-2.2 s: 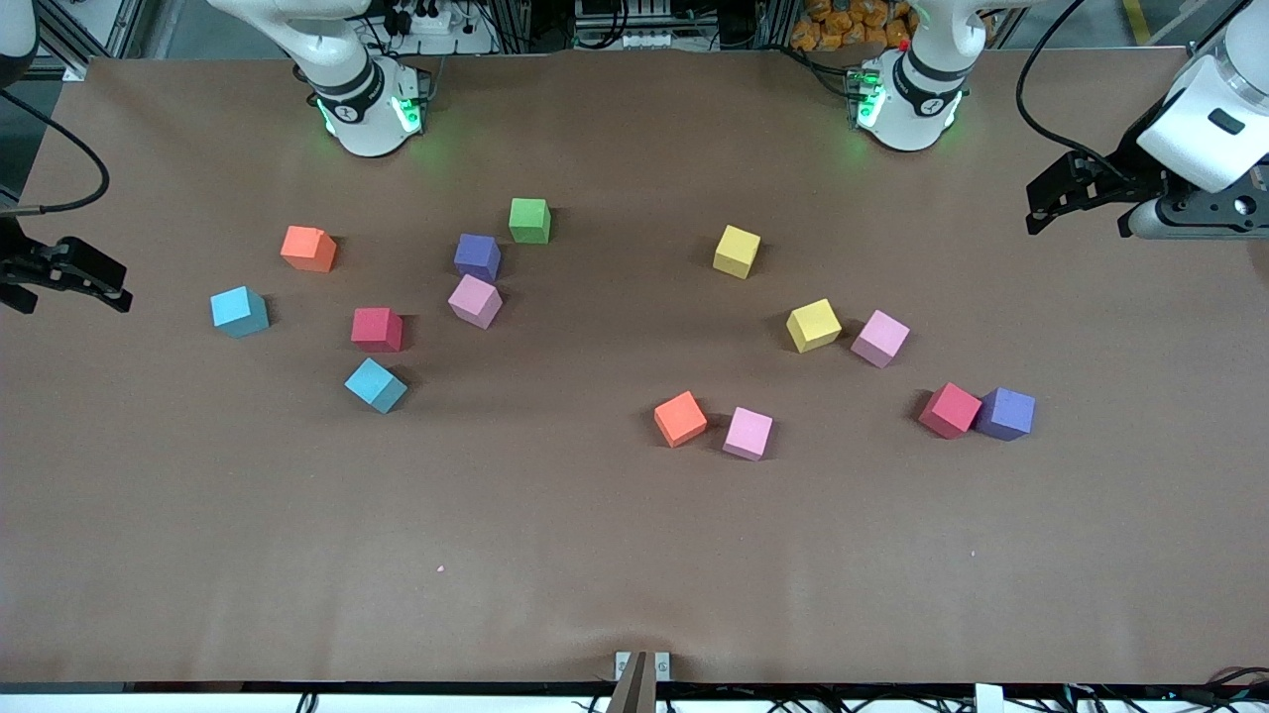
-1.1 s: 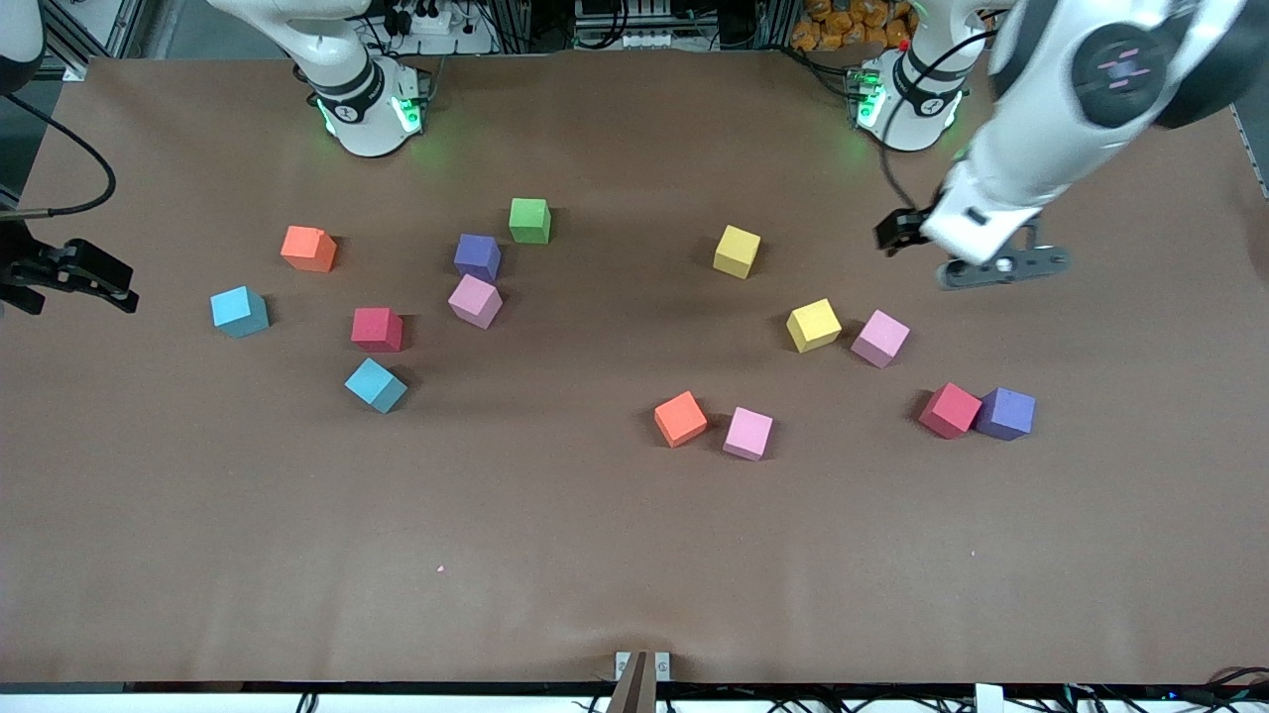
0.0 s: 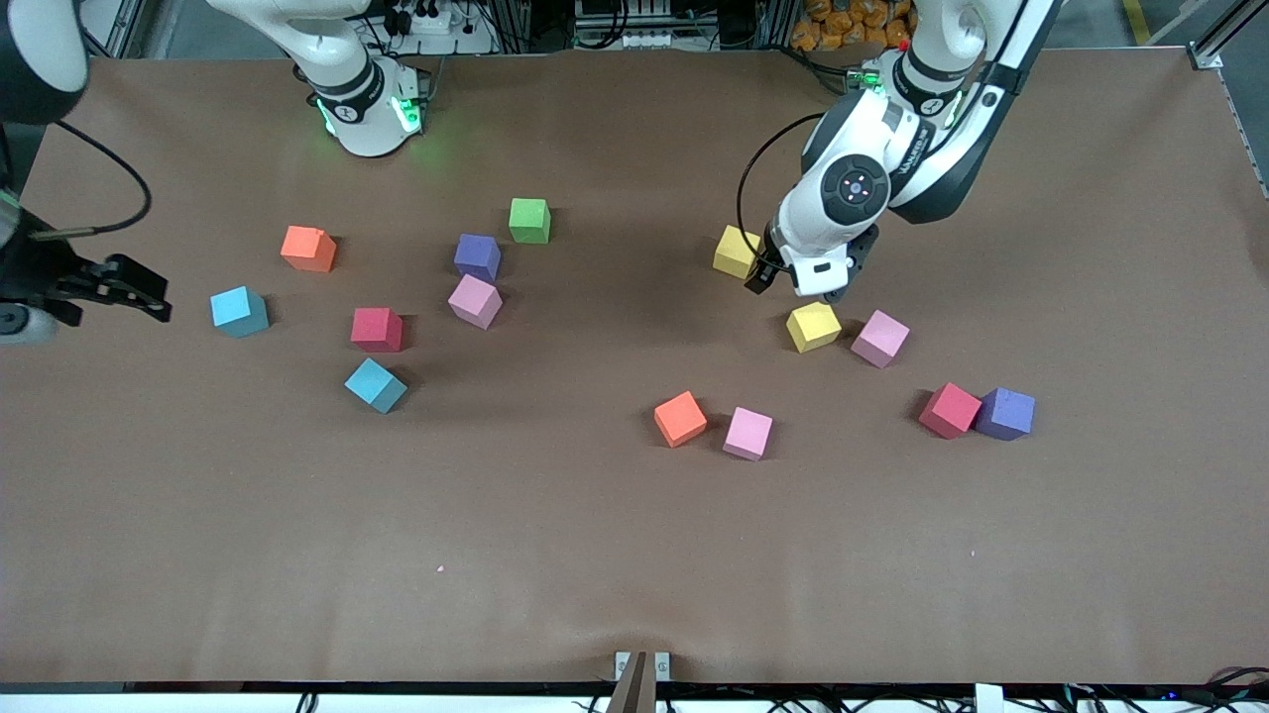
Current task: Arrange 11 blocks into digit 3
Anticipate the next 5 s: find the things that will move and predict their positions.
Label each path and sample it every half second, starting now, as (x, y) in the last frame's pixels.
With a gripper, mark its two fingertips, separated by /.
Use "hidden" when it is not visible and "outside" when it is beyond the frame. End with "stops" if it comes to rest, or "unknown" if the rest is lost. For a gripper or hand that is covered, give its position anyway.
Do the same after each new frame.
yellow cube: (736, 252) (736, 252) (736, 252) (733, 252) (721, 258) (699, 253) hidden hidden hidden hidden hidden
green cube: (529, 220) (529, 220) (529, 220) (529, 220) (529, 220) (529, 220) (529, 220) (529, 220) (529, 220) (522, 225) (477, 246)
purple cube: (476, 257) (476, 257) (476, 257) (476, 257) (476, 257) (476, 257) (476, 257) (476, 257) (476, 257) (474, 259) (446, 274)
robot's left gripper: (756, 273)/(783, 227) (736, 273)/(757, 228) (741, 272)/(761, 228) (731, 269)/(750, 226) (721, 268)/(736, 244) (693, 258)/(717, 241) (674, 225)/(702, 220) (646, 216)/(674, 216) (637, 213)/(665, 215) (631, 222)/(659, 223) (631, 230)/(659, 231)
robot's right gripper: (82, 317)/(164, 314) (151, 336)/(226, 325) (245, 325)/(309, 307) (335, 309)/(392, 291) (424, 269)/(477, 264) (475, 243)/(525, 242) (493, 224)/(542, 223) (499, 221)/(547, 220) (510, 219)/(549, 219) (507, 224)/(535, 223) (451, 245)/(479, 237)

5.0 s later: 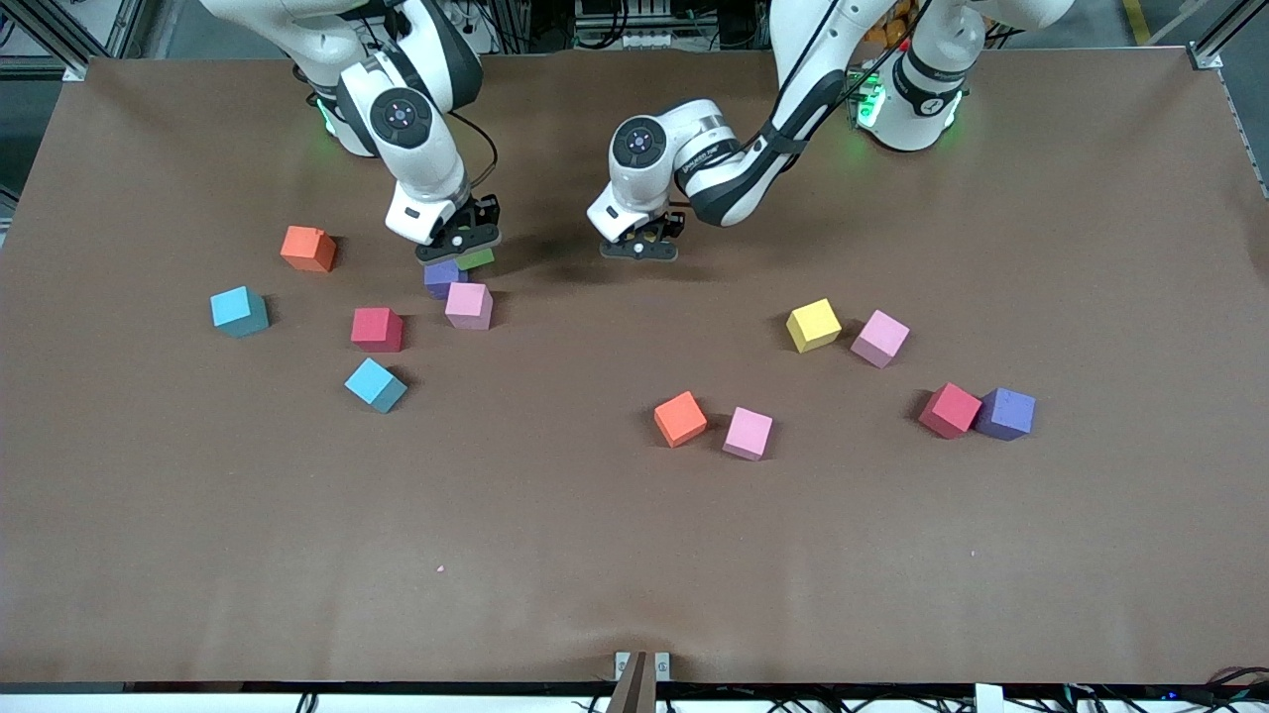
green cube: (474, 248) (472, 255) (491, 255) (536, 245) (569, 238) (584, 235) (599, 232) (610, 229) stops
robot's left gripper: (631, 231)/(659, 232) (624, 233)/(671, 230) (657, 255)/(709, 244) (773, 323)/(828, 308) (773, 338)/(823, 323) (784, 337)/(832, 318) (796, 331)/(843, 311) (797, 323)/(843, 303) (817, 328)/(847, 315) (823, 329)/(849, 313) (811, 318)/(834, 298)
robot's right gripper: (452, 245)/(479, 236) (447, 258)/(471, 241) (462, 266)/(478, 242) (523, 253)/(530, 227) (575, 241)/(579, 216) (595, 244)/(598, 220) (602, 240)/(605, 215) (606, 240)/(610, 216) (610, 241)/(616, 208) (607, 244)/(614, 201) (556, 264)/(573, 220)

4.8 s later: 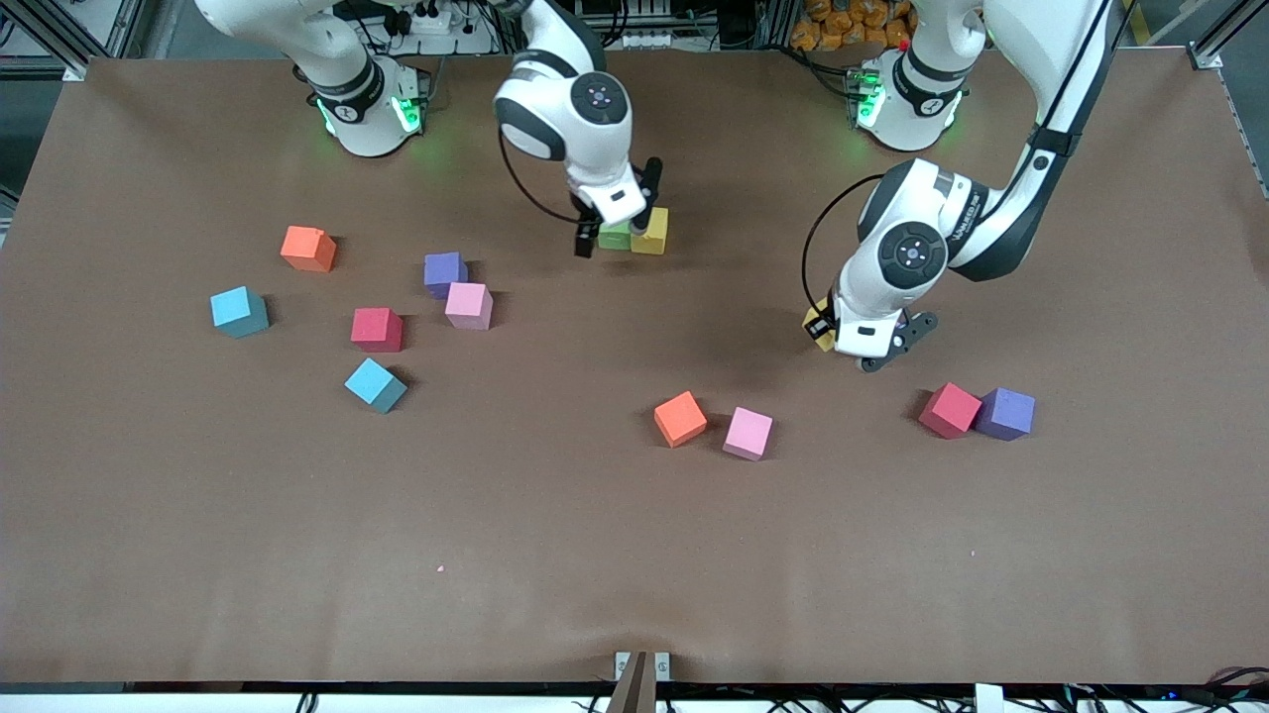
yellow cube: (827, 325) (794, 308) (774, 296) (765, 288) (750, 277) (736, 270) (718, 258) (700, 244) (694, 241) stops
robot's left gripper: (821, 322)/(845, 303) (784, 306)/(804, 283) (768, 297)/(784, 271) (764, 293)/(776, 265) (747, 281)/(755, 252) (738, 276)/(741, 248) (717, 264)/(717, 236) (701, 251)/(701, 224) (693, 246)/(693, 220) stops
robot's right gripper: (583, 253)/(595, 209) (485, 312)/(510, 267) (456, 338)/(471, 289) (455, 333)/(460, 284) (470, 328)/(472, 282) (471, 323)/(473, 294) (464, 339)/(471, 310) (483, 335)/(499, 309) (518, 299)/(545, 285) (555, 282)/(585, 281) (583, 276)/(613, 278)

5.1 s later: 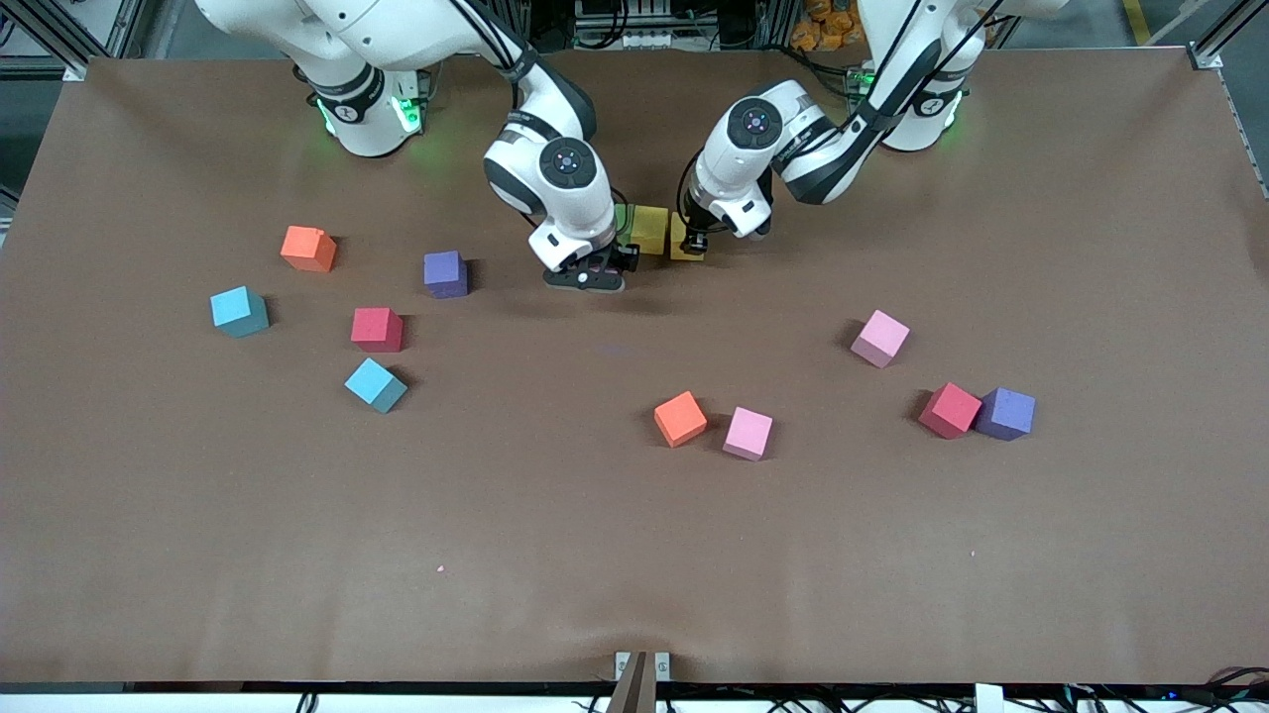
robot's left gripper: (687, 242)/(688, 216) (686, 243)/(687, 217) (685, 243)/(686, 216) (682, 243)/(684, 214) (682, 253)/(682, 208) (680, 259)/(680, 214) (682, 260)/(682, 214) (706, 302)/(709, 253) (758, 378)/(770, 324) (710, 404)/(730, 354) (683, 419)/(711, 374)
robot's right gripper: (587, 273)/(617, 275) (596, 261)/(626, 263) (597, 260)/(627, 263) (589, 257)/(635, 262) (595, 260)/(643, 264) (533, 284)/(585, 289) (442, 335)/(495, 324) (409, 296)/(460, 286) (410, 274)/(459, 268) (415, 271)/(463, 264) (428, 271)/(457, 267)

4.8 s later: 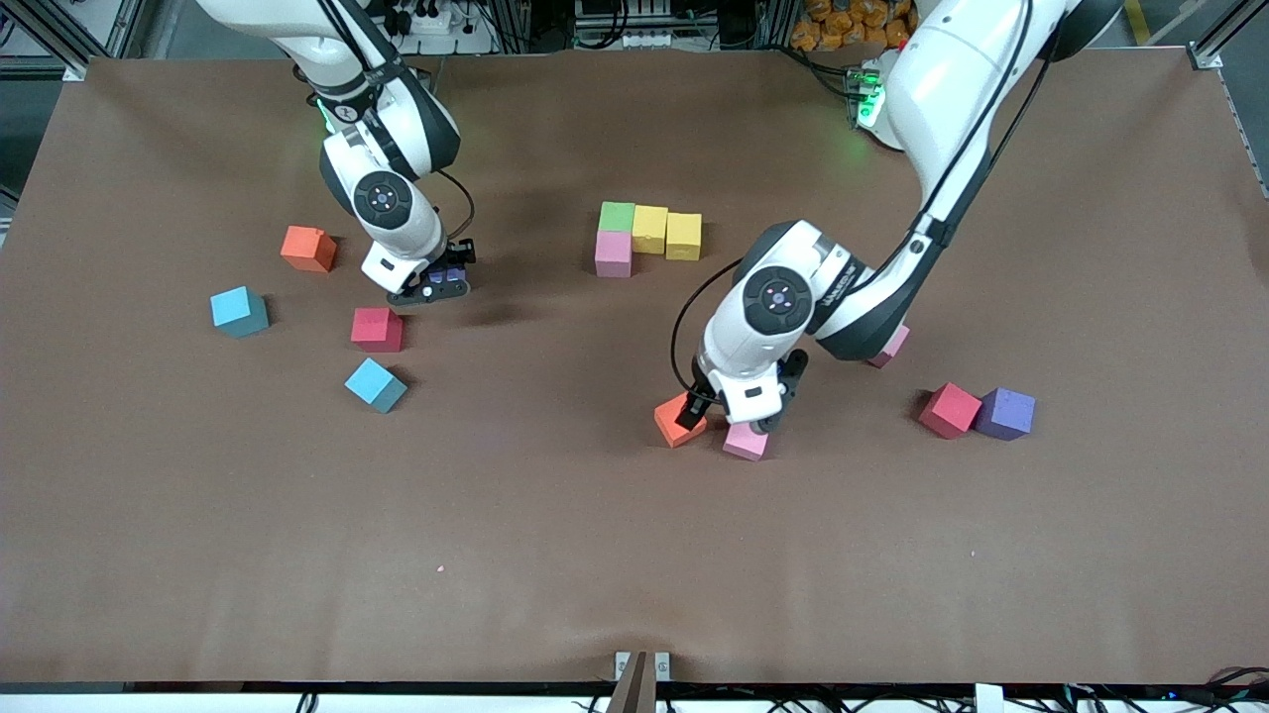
purple cube: (444, 275) (465, 294) (502, 305) (572, 305) (590, 300) (607, 294) (611, 292) (612, 290) stops
orange cube: (680, 418) (680, 418) (680, 418) (680, 418) (685, 418) (691, 418) (702, 413) (717, 407) (735, 402) (755, 399) (769, 393)
robot's left gripper: (690, 412)/(715, 364) (678, 424)/(710, 382) (673, 428)/(706, 388) (669, 429)/(702, 390) (673, 427)/(704, 394) (681, 428)/(704, 403) (701, 415)/(721, 386) (709, 413)/(729, 383) (728, 413)/(748, 382) (757, 406)/(776, 375) (764, 409)/(783, 377)
robot's right gripper: (420, 270)/(459, 265) (437, 280)/(464, 275) (474, 296)/(502, 291) (550, 293)/(578, 289) (571, 294)/(599, 292) (587, 295)/(615, 296) (594, 290)/(621, 291) (592, 284)/(619, 286) (592, 282)/(619, 285) (595, 276)/(622, 279) (592, 273)/(627, 277)

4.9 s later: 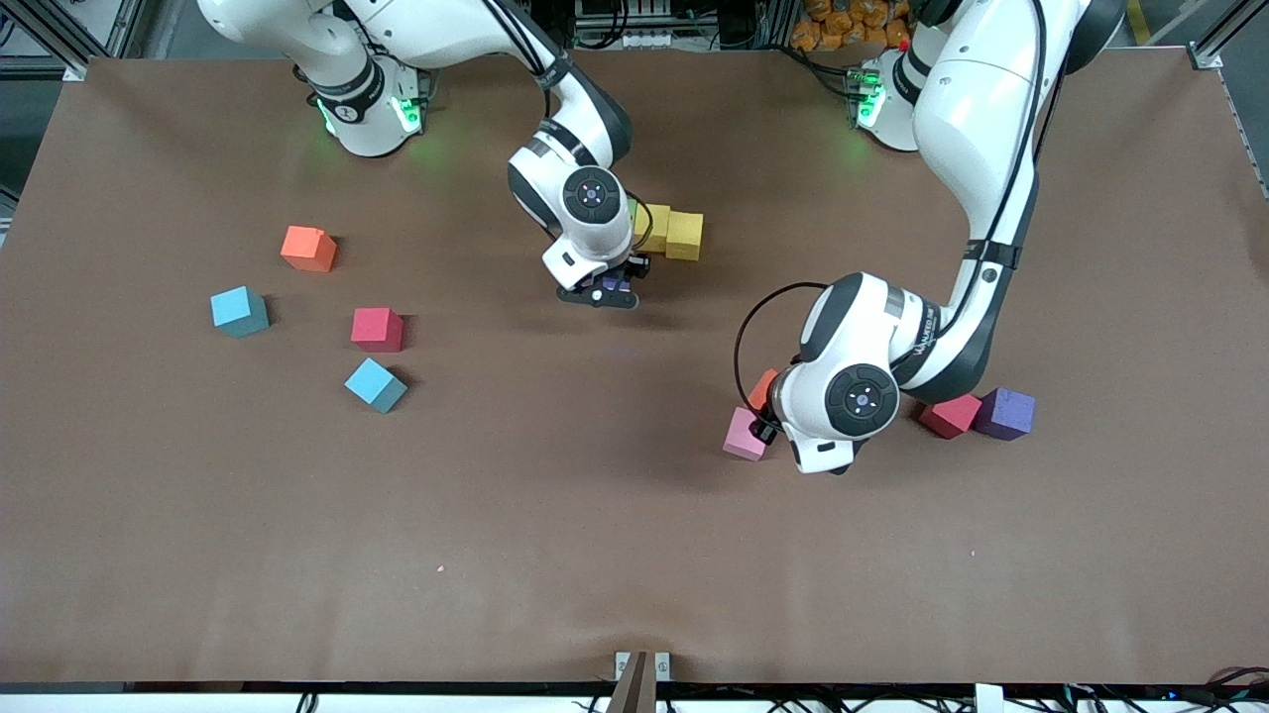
orange cube: (771, 396) (754, 368) (737, 341) (714, 324) (690, 313) (666, 301) (655, 297) (652, 293) stops
robot's left gripper: (764, 408)/(783, 377) (760, 403)/(778, 371) (742, 356)/(755, 321) (685, 323)/(692, 290) (664, 302)/(671, 272) (660, 304)/(664, 274) (654, 308)/(657, 278) (650, 305)/(652, 275) stops
robot's right gripper: (594, 274)/(625, 277) (575, 283)/(625, 288) (518, 299)/(574, 301) (370, 385)/(428, 378) (323, 413)/(377, 389) (374, 398)/(411, 358) (354, 406)/(387, 362) (363, 405)/(395, 363) (355, 403)/(388, 363) (363, 400)/(388, 370) (370, 410)/(390, 387)

